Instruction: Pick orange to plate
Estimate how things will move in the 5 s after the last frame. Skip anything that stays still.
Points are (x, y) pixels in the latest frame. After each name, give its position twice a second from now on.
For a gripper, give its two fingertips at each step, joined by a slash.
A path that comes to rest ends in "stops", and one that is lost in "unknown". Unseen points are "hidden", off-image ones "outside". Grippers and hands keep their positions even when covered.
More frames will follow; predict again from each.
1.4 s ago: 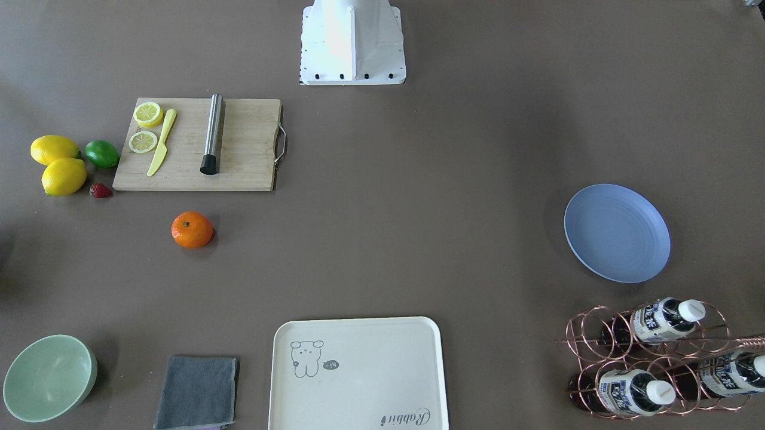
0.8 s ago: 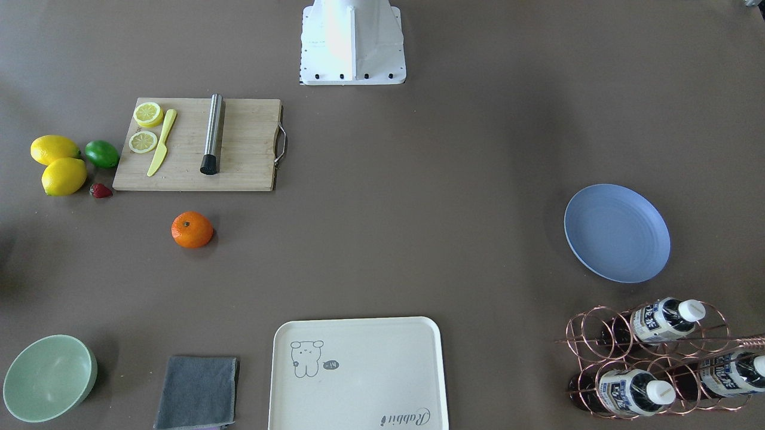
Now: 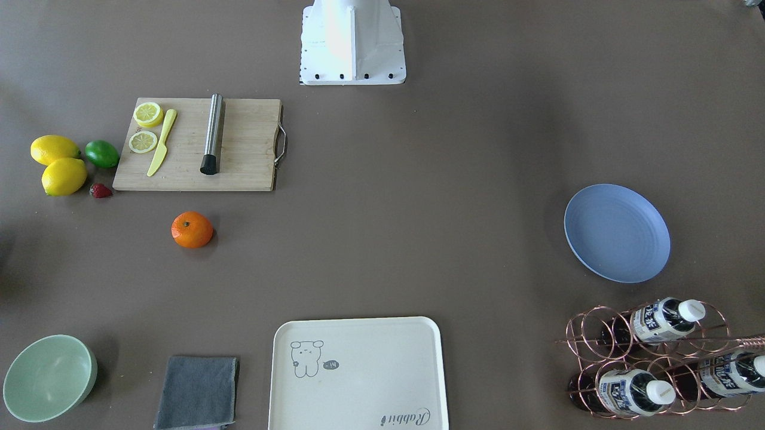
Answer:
blue plate: (617, 233) (617, 233) (617, 233) (617, 233) (617, 233) (617, 233) (617, 233) (616, 233) (609, 231) (603, 230) (587, 228)
robot's left gripper: outside outside outside outside outside outside outside/(758, 198) (746, 231)/(702, 216) (682, 234)/(645, 222) (664, 234)/(633, 224) (639, 235)/(637, 234)
robot's right gripper: outside outside outside outside outside outside outside outside outside (18, 238)/outside (31, 243)/outside

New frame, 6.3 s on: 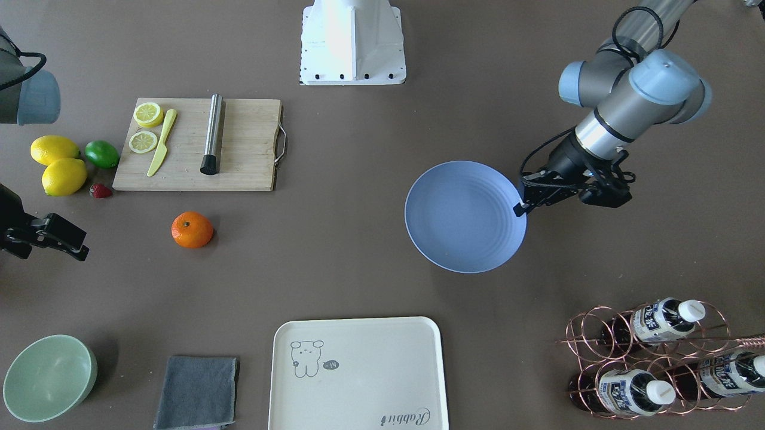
blue plate: (465, 216) (413, 211) (381, 214) (349, 216) stops
orange: (192, 229) (192, 229) (192, 229) (192, 229) (192, 229) (192, 229) (192, 229) (192, 229) (193, 230) (223, 220) (275, 201)
robot's left gripper: (519, 214)/(518, 214) (430, 188)/(428, 188) (403, 201)/(402, 201) (399, 204)/(397, 204) (423, 203)/(394, 202) (477, 213)/(433, 207) (494, 218)/(450, 212) (496, 218)/(452, 212) (498, 219)/(453, 213) (532, 224)/(486, 215) (619, 222)/(569, 205)
robot's right gripper: (87, 253)/(36, 251) (116, 256)/(68, 253) (123, 252)/(76, 249) (131, 251)/(84, 249) (150, 245)/(104, 244) (186, 237)/(141, 237) (208, 232)/(163, 232) (214, 228)/(171, 229) (215, 233)/(178, 234) (227, 225)/(192, 227) (292, 204)/(257, 205)

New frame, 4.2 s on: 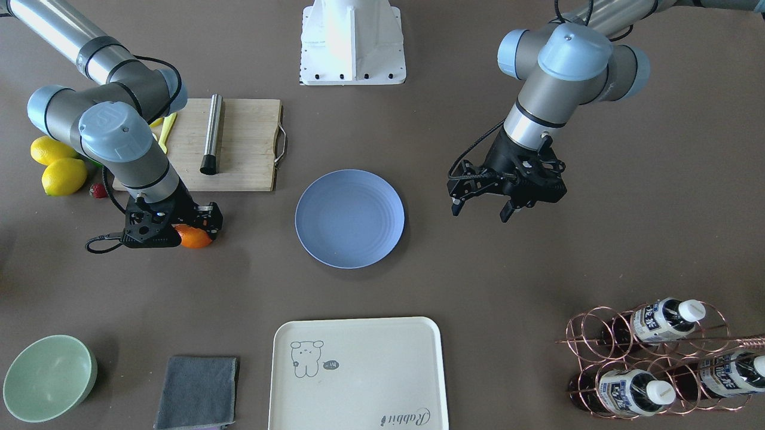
orange: (194, 231) (246, 212) (295, 195) (321, 203) (347, 211) (351, 211) stops
robot's left gripper: (503, 220)/(458, 214) (568, 224)/(520, 211) (652, 223)/(600, 206) (693, 220)/(640, 209) (704, 221)/(651, 212) (705, 222)/(652, 213) (706, 221)/(653, 212) (753, 207)/(698, 197) outside outside outside
robot's right gripper: (217, 232)/(183, 233) (251, 217)/(216, 218) (316, 198)/(281, 199) (350, 206)/(316, 206) (365, 215)/(331, 215) (366, 216)/(332, 216) (378, 210)/(336, 209) (333, 191)/(284, 186) (160, 186)/(105, 186) outside outside

